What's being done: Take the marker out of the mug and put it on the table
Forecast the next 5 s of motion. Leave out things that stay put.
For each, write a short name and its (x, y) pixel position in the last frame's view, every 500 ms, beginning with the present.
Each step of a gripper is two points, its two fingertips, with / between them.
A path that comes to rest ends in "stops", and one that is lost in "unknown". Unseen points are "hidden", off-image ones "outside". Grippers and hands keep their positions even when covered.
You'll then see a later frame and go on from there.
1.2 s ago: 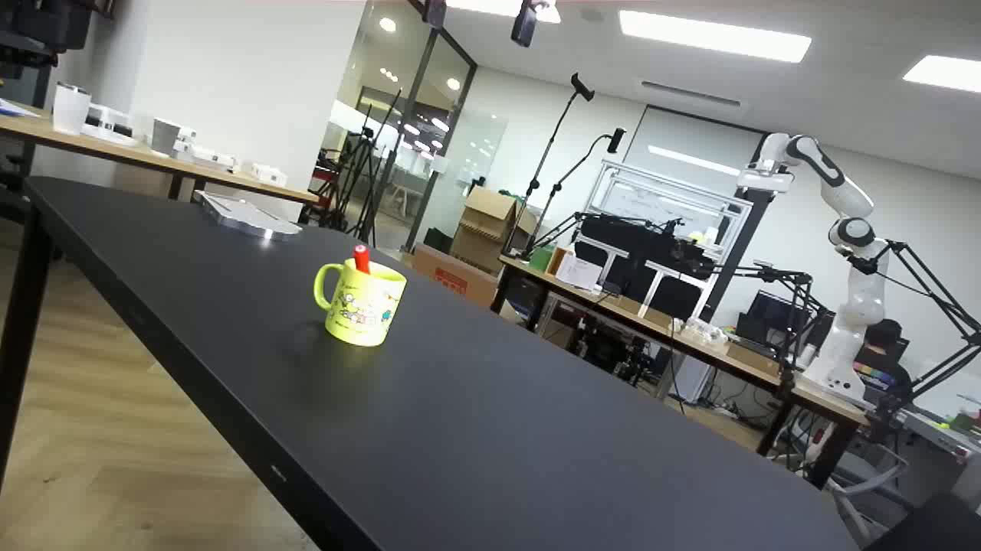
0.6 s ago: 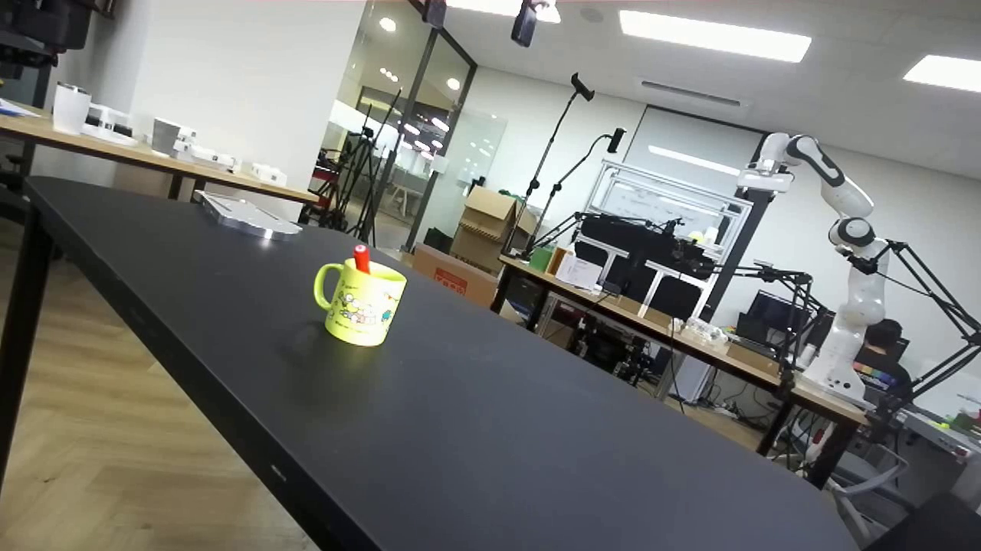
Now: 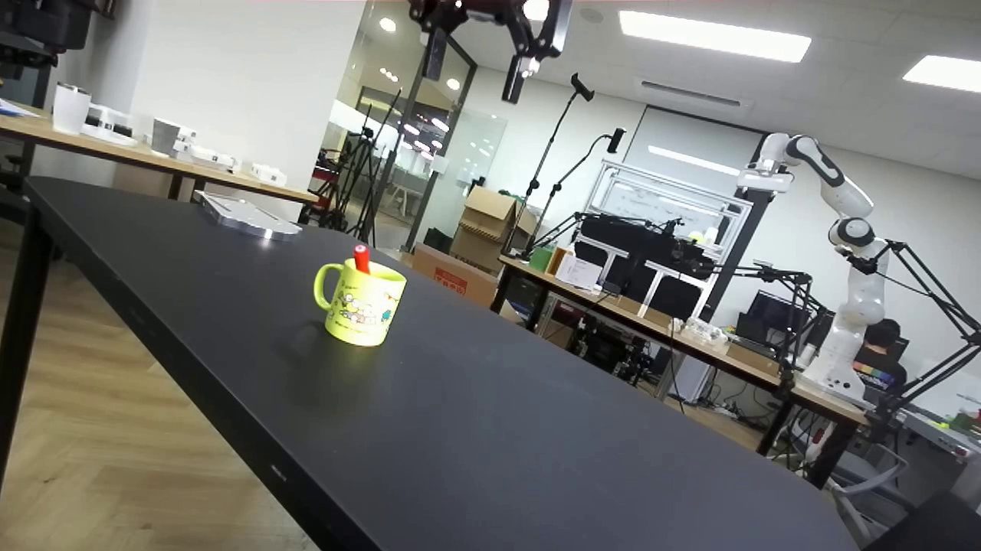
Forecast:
white marker with red cap: (365, 286) (365, 286) (365, 286) (365, 286) (365, 286) (365, 286) (371, 288) (384, 273) (399, 251) (437, 212) (512, 254)
gripper: (507, 101)/(434, 80) (449, 182)/(391, 155) (414, 233)/(360, 205) (377, 262)/(323, 227) (355, 280)/(312, 239) (353, 287)/(322, 252) (345, 290)/(334, 276) (349, 277)/(346, 273) (374, 244)/(371, 240) (404, 190)/(401, 186) (494, 263)/(490, 260)

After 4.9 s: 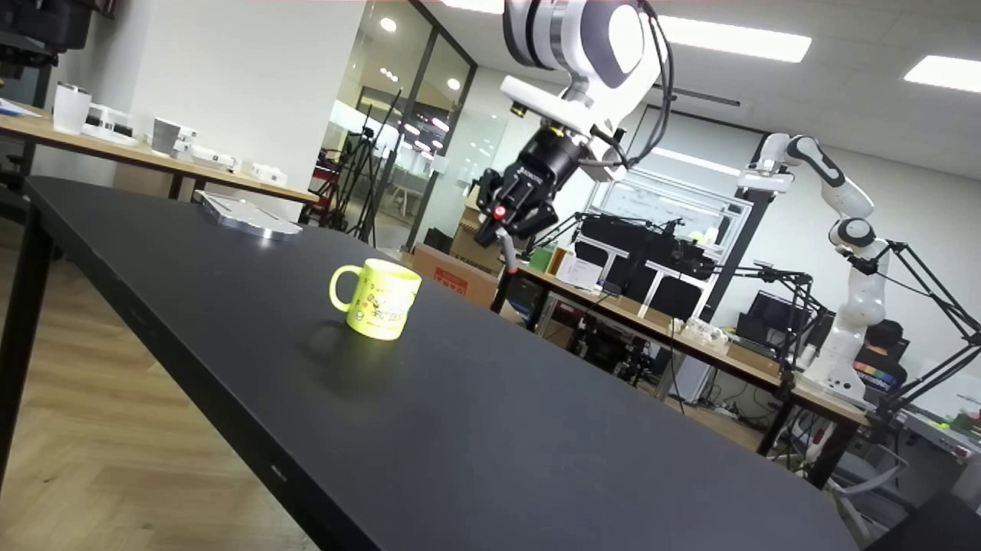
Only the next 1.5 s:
white marker with red cap: (506, 242) (549, 331) (527, 387) (517, 404)
gripper: (483, 249)/(479, 246) (520, 352)/(516, 349) (490, 404)/(487, 401) (501, 403)/(484, 386)

